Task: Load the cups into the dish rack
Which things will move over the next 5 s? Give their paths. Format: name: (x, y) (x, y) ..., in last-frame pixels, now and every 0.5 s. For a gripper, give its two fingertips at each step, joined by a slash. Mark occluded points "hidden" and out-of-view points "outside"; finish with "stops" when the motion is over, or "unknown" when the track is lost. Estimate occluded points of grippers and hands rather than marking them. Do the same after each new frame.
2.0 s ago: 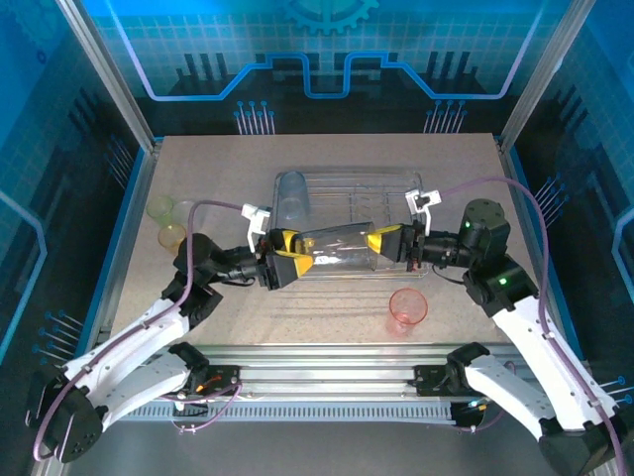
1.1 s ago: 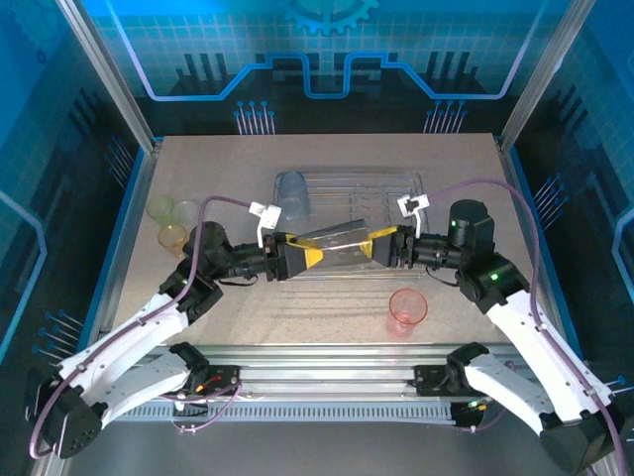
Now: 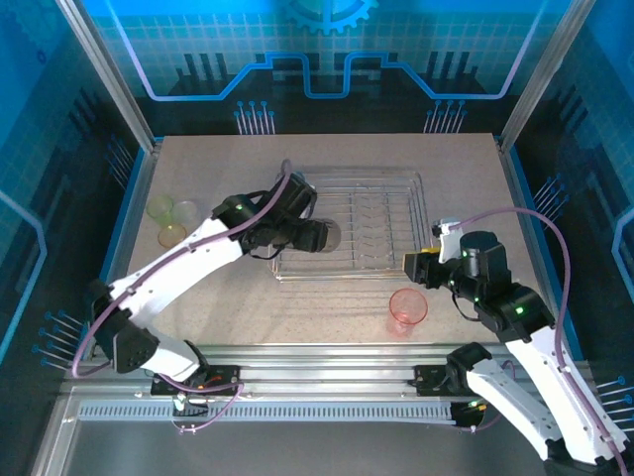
smoky gray cup: (318, 235) (308, 244) (298, 252) stops
robot's left gripper: (294, 232)/(318, 237) (292, 243)/(315, 250) (282, 247)/(305, 255) (276, 247)/(300, 256) (265, 246)/(299, 260) (258, 230)/(297, 240) (286, 218)/(321, 223) (295, 218)/(327, 223) (293, 226)/(324, 228) (290, 231)/(321, 230) (283, 225)/(315, 225)
robot's right gripper: (406, 256)/(422, 252) (411, 255)/(428, 251) (411, 256)/(429, 251) (411, 256)/(430, 251) (410, 259)/(429, 256) (412, 263)/(431, 260) (411, 263)/(428, 262) (411, 263)/(429, 262) (410, 263)/(427, 261) (407, 261)/(425, 259) (401, 267)/(417, 266)

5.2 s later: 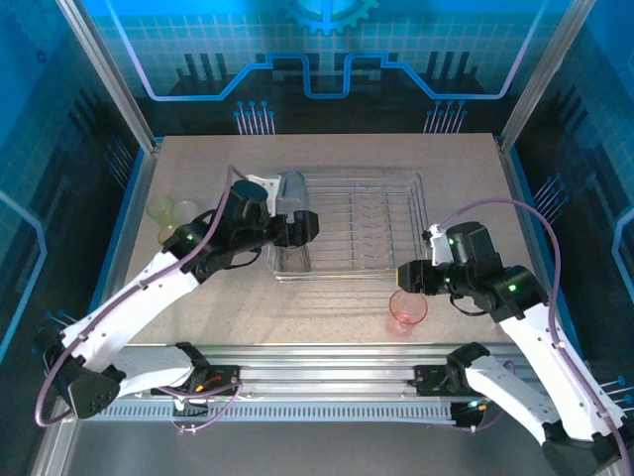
translucent pink cup: (406, 311) (406, 311) (406, 311) (406, 311) (407, 311) (409, 310) (397, 290) (379, 256) (364, 241) (351, 235) (350, 238)
robot's left gripper: (281, 219)/(315, 221) (275, 227)/(308, 232) (273, 231)/(306, 237) (272, 233)/(305, 240) (272, 234)/(305, 241) (272, 236)/(305, 243) (273, 238)/(305, 245) (288, 234)/(308, 251) (302, 231)/(319, 251) (310, 233)/(327, 249) (322, 236)/(332, 246)
robot's right gripper: (399, 274)/(416, 273) (391, 300)/(411, 297) (389, 304)/(407, 300) (389, 305)/(401, 301) (392, 302)/(401, 300) (394, 303)/(402, 301) (386, 293)/(388, 292) (387, 255)/(388, 254) (377, 236)/(377, 235) stops

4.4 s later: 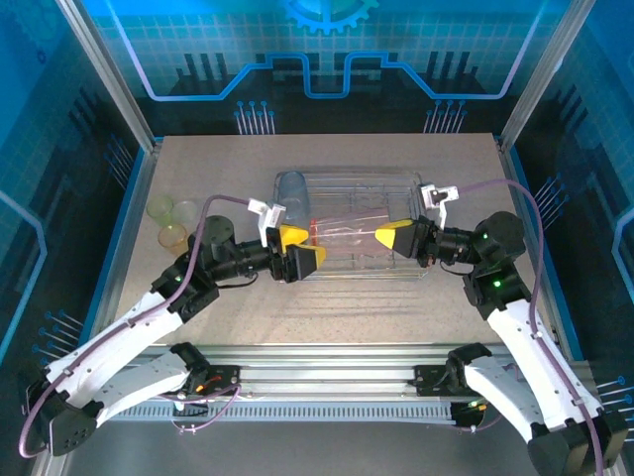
smoky gray cup: (293, 250) hidden hidden hidden hidden hidden hidden (293, 250) (293, 250) (286, 258) (272, 281)
translucent pink cup: (351, 234) (350, 237) (349, 240) (348, 241) (347, 237) (347, 233) (333, 229) (314, 226) (310, 227) (303, 222) (304, 225)
wire dish rack: (350, 224) (350, 224) (350, 224) (350, 224) (350, 224) (350, 224) (350, 224) (350, 224) (350, 225) (344, 231) (330, 248)
robot's left gripper: (308, 234)/(325, 250) (320, 236)/(333, 247) (323, 235)/(331, 242) (322, 234)/(333, 246) (322, 239)/(332, 250) (323, 241)/(329, 248) (311, 237)/(322, 242) (290, 238)/(307, 240) (286, 237)/(305, 240) (279, 227)/(299, 231) (280, 228)/(303, 234)
robot's right gripper: (378, 232)/(378, 232) (377, 232)/(376, 231) (372, 240)/(372, 239) (371, 240)/(371, 239) (372, 233)/(372, 233) (372, 232)/(372, 232) (374, 229)/(382, 227) (423, 240)/(442, 241) (427, 246)/(435, 246) (424, 259)/(425, 259) (412, 272)/(413, 272)

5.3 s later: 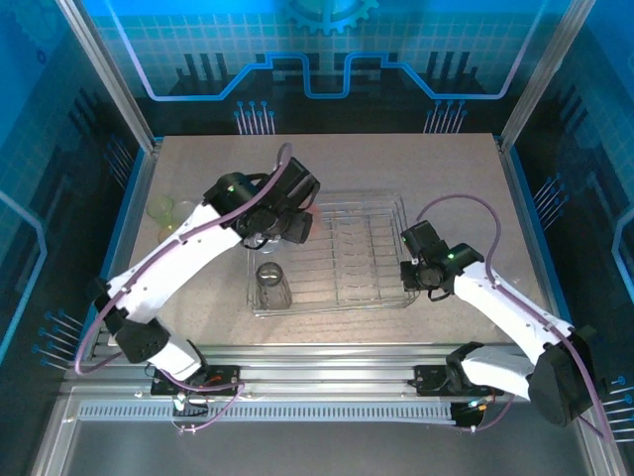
translucent pink cup: (300, 218) (311, 224) (314, 229) (313, 226) (313, 227) stops
robot's left gripper: (275, 219)/(299, 227) (293, 219)/(315, 230) (297, 223)/(317, 233) (296, 221)/(316, 230) (296, 221)/(316, 229) (294, 222)/(320, 233) (295, 216)/(326, 229) (303, 205)/(337, 223) (302, 214)/(335, 236) (307, 238)/(334, 264) (307, 239)/(334, 265)
robot's right gripper: (412, 277)/(416, 277) (412, 273)/(425, 272) (413, 274)/(427, 272) (413, 275)/(427, 273) (413, 276)/(426, 274) (411, 276)/(425, 274) (411, 276)/(426, 274) (420, 268)/(441, 267) (463, 257)/(484, 268) (479, 266)/(500, 280) (487, 276)/(505, 288)

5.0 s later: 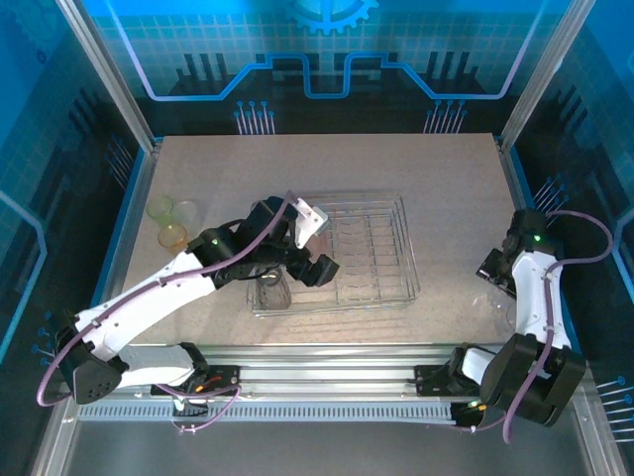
clear cup: (491, 297) (490, 289) (489, 281) (488, 273) (465, 216) (405, 199) (378, 204) (367, 211) (356, 222) (357, 223) (347, 223)
robot's left gripper: (307, 239)/(334, 265) (304, 237)/(331, 263) (304, 239)/(332, 265) (300, 242)/(325, 271) (318, 241)/(338, 267) (336, 232)/(350, 254) (344, 218)/(361, 234) (343, 214)/(359, 224) (350, 214)/(362, 221) (350, 217)/(361, 222) (341, 224)/(355, 226)
robot's right gripper: (487, 276)/(505, 288) (487, 281)/(499, 289) (491, 279)/(493, 280) (480, 263)/(481, 264) (464, 215)/(465, 216) (411, 199)/(412, 199) (390, 205)/(390, 205) (377, 213)/(377, 213) (367, 222)/(367, 222) (368, 222)/(368, 221) (371, 219)/(376, 217)

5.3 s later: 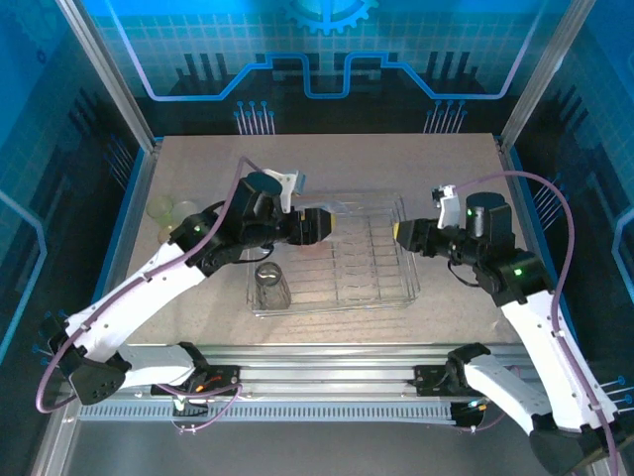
clear cup: (330, 221) (321, 242) (313, 257) stops
clear cup: (513, 320) hidden hidden hidden hidden hidden (513, 320) (513, 320) (511, 319) (506, 316) (500, 313)
robot's left gripper: (306, 220)/(329, 222) (304, 246)/(331, 253) (297, 249)/(322, 257) (297, 244)/(321, 251) (296, 247)/(324, 255) (294, 242)/(330, 250) (317, 241)/(351, 255) (326, 249)/(358, 264) (327, 254)/(360, 267) stops
robot's right gripper: (396, 227)/(408, 226) (415, 240)/(428, 239) (420, 244)/(434, 244) (421, 245)/(435, 245) (421, 250)/(435, 251) (433, 255)/(450, 263) (486, 273)/(507, 288) (503, 302)/(517, 320) (507, 310)/(520, 327) (503, 306)/(513, 319) (504, 305)/(506, 307)

